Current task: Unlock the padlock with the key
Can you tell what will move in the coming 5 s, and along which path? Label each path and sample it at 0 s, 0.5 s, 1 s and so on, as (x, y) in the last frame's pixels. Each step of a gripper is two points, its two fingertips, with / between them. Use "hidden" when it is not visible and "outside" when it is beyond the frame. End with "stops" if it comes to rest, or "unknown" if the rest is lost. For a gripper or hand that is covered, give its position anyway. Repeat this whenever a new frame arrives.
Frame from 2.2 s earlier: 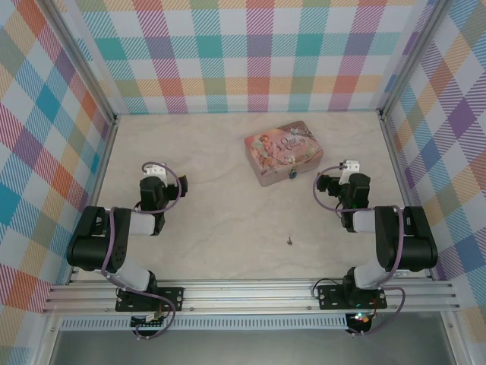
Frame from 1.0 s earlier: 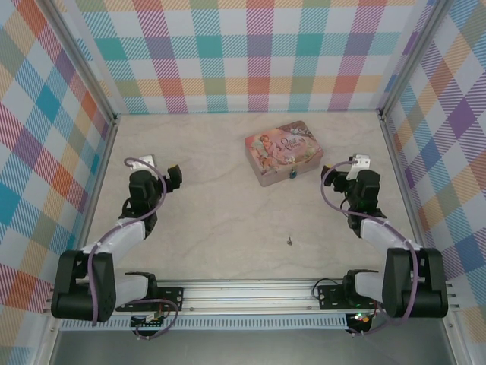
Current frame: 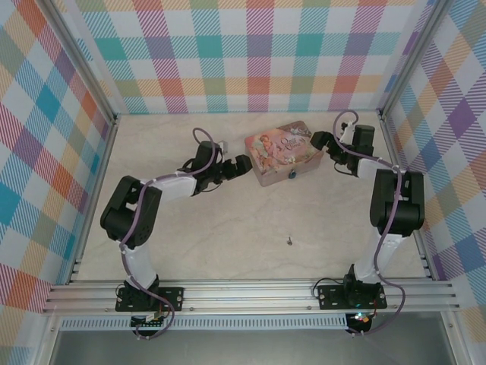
pink illustrated tin box: (283, 153) (279, 153) (276, 157) (266, 167) (256, 177) stops
small blue padlock: (293, 174) (289, 174) (278, 179) (267, 191) (260, 200) stops
robot's left gripper: (232, 173)/(250, 165) (244, 160)/(261, 152) (244, 157)/(261, 148) (233, 167)/(251, 159) (221, 180)/(240, 171) (202, 173)/(223, 167) (195, 176)/(217, 170) stops
robot's right gripper: (312, 138)/(326, 148) (303, 145)/(315, 152) (296, 160)/(309, 166) (284, 175)/(299, 179) (275, 181)/(292, 184) (288, 187)/(307, 191) (285, 239)/(300, 241) (283, 239)/(297, 240) (286, 238)/(297, 238) (286, 242)/(296, 241) (292, 246)/(299, 246)

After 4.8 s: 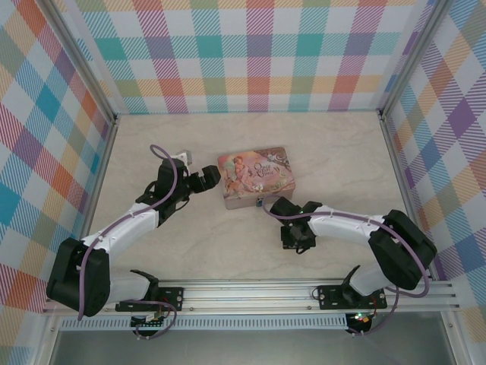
robot's left gripper: (194, 178)/(215, 171) (194, 178)/(215, 171) (194, 178)/(216, 171) (198, 180)/(218, 173) (220, 182)/(232, 170) (236, 176)/(236, 160) (247, 181)/(244, 168) (246, 176)/(244, 169) (245, 176)/(244, 169) (244, 173)/(244, 173) (239, 145)/(239, 145)
robot's right gripper: (289, 244)/(298, 244) (293, 247)/(299, 247) (295, 246)/(295, 246) (292, 233)/(292, 233) (277, 209)/(277, 209) (252, 184)/(253, 184) (240, 175)/(240, 175) (240, 175)/(240, 175) (241, 179)/(241, 179) (244, 183)/(244, 183) (257, 179)/(264, 174)

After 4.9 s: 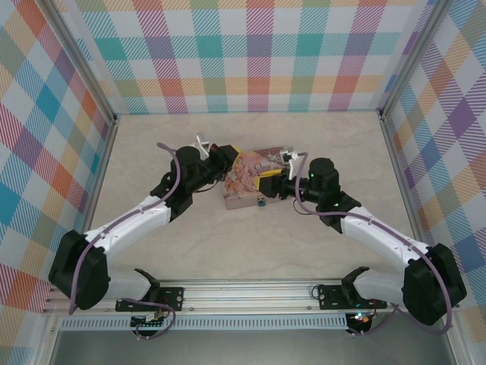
small metal key: hidden (246, 153) (246, 154) (245, 155) hidden (276, 174) (269, 168) (266, 167) (269, 171) stops
robot's left gripper: (240, 151)/(240, 151) (245, 147)/(245, 147) (247, 146)/(247, 146) (247, 146)/(247, 146) (241, 145)/(248, 146) (229, 169)/(244, 170) (241, 205)/(255, 204) (239, 207)/(255, 205) (234, 195)/(248, 192) (242, 195)/(253, 194) (249, 197)/(259, 198)
robot's right gripper: (254, 180)/(262, 176) (252, 172)/(255, 165) (242, 167)/(243, 163) (240, 164)/(240, 162) (241, 165)/(242, 165) (268, 176)/(268, 176) (272, 172)/(272, 172) (268, 167)/(268, 167) (272, 174)/(272, 174) stops

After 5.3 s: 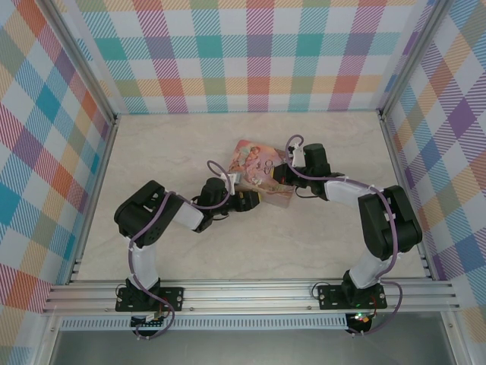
pink illustrated tin box: (262, 173) (262, 173) (262, 173) (262, 171) (263, 169) (263, 167) stops
robot's right gripper: (272, 174)/(272, 174) (271, 174)/(272, 174) (270, 174)/(271, 174) (273, 184)/(273, 184) (269, 211)/(270, 211) (270, 209)/(270, 209) (266, 203)/(267, 203) (268, 201)/(268, 201) (271, 204)/(272, 204) (270, 204)/(270, 204) (268, 202)/(268, 202)

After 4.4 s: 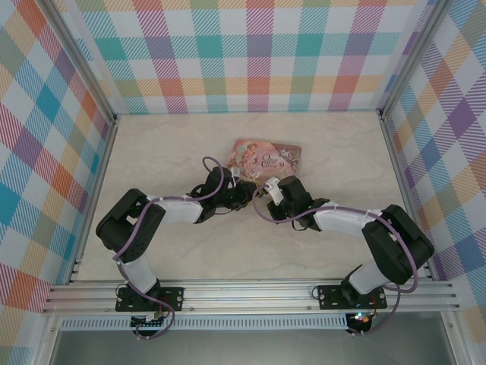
robot's right gripper: (270, 204)/(270, 204) (268, 202)/(268, 202) (269, 200)/(269, 199) (268, 199)/(269, 199) (269, 200)/(269, 200) (268, 201)/(269, 201) (266, 203)/(266, 203) (265, 202)/(266, 201) (262, 199)/(262, 199) (260, 197)/(261, 197) (260, 194)/(261, 194)

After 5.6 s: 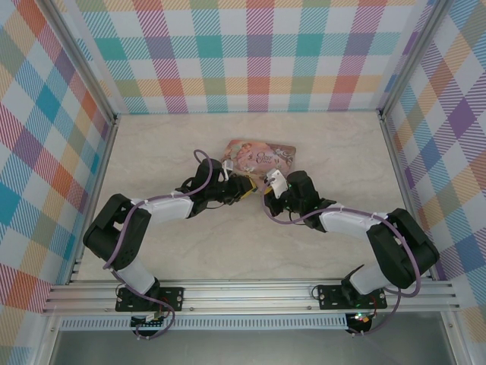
small blue padlock: (254, 189) (255, 189) (256, 188) (257, 188) (257, 188) (257, 188) (254, 192) (251, 196) (249, 199) stops
small metal key: (262, 191) (261, 191) (261, 191) (260, 191) (262, 189) (261, 189) (258, 195) (255, 200) (252, 202) stops
robot's left gripper: (252, 190)/(254, 187) (252, 190)/(255, 187) (253, 189)/(255, 187) (254, 188)/(256, 185) (254, 188)/(257, 186) (254, 189)/(257, 186) (251, 198)/(259, 191) (238, 200)/(248, 189) (240, 200)/(247, 190) (245, 202)/(249, 194) (247, 201)/(249, 197)
robot's right gripper: (262, 194)/(262, 193) (261, 194)/(261, 194) (260, 194)/(261, 193) (262, 192)/(262, 192) (260, 191)/(260, 191) (259, 192)/(260, 191) (257, 201)/(257, 200) (255, 202)/(255, 202) (252, 205)/(252, 205) stops

